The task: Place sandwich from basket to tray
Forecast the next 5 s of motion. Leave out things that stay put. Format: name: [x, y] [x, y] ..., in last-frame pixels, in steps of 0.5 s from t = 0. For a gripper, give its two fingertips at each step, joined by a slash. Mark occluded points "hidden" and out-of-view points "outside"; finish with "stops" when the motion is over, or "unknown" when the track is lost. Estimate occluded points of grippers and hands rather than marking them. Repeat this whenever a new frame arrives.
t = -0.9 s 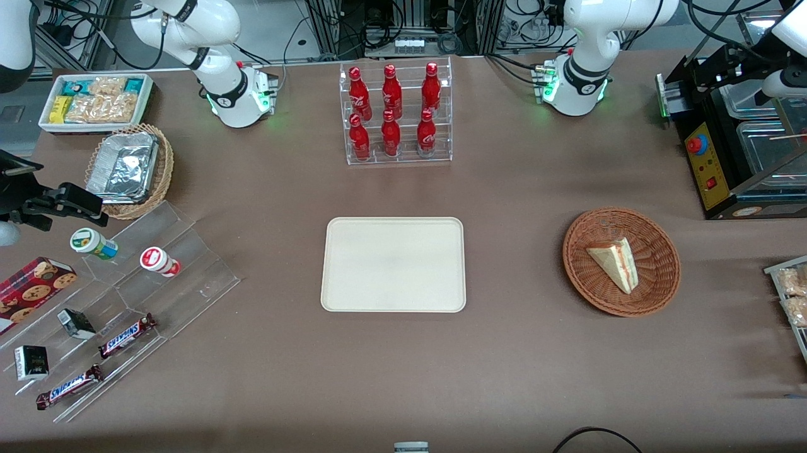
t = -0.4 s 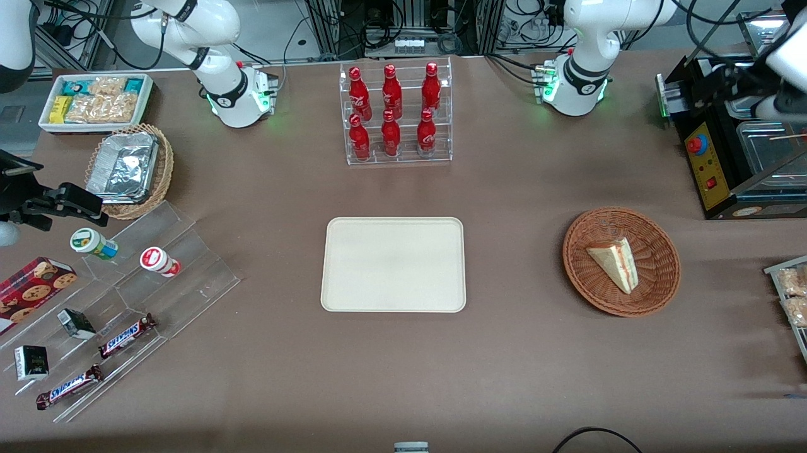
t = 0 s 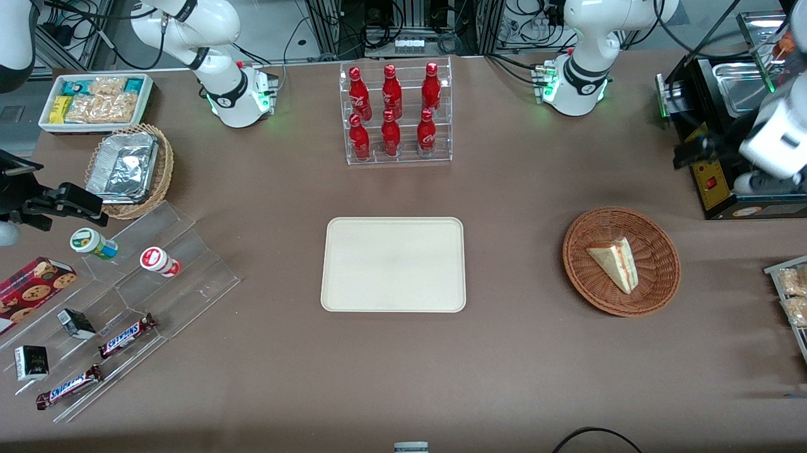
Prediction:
triangular sandwich: [617, 263] [617, 263] [617, 263] [617, 263] [617, 264] [617, 265] [617, 263] [621, 250] [625, 237] [607, 230] [558, 231]
gripper: [677, 164]/[726, 160] [650, 213]/[687, 195] [621, 233]/[649, 210] [615, 240]/[641, 219] [609, 252]/[633, 230] [605, 256]/[629, 235] [605, 256]/[624, 239] [612, 250]/[618, 245] [624, 230]/[632, 224] [613, 205]/[623, 200] [575, 197]/[585, 192]

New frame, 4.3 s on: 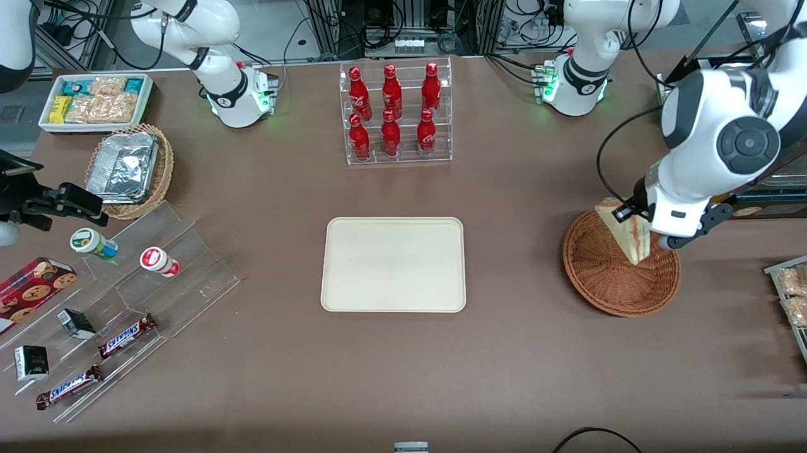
triangular sandwich: [627, 229] [578, 230] [530, 231] [482, 233] [451, 247] [427, 260] [422, 263] stops
gripper: [622, 213]/[630, 208] [593, 201]/[603, 196] [536, 190]/[547, 187] [477, 201]/[488, 199] [435, 215]/[445, 214] [419, 237]/[429, 236] [417, 246]/[426, 245] [407, 248]/[431, 244] [402, 243]/[437, 236] [419, 217]/[458, 207] [461, 185]/[504, 169]

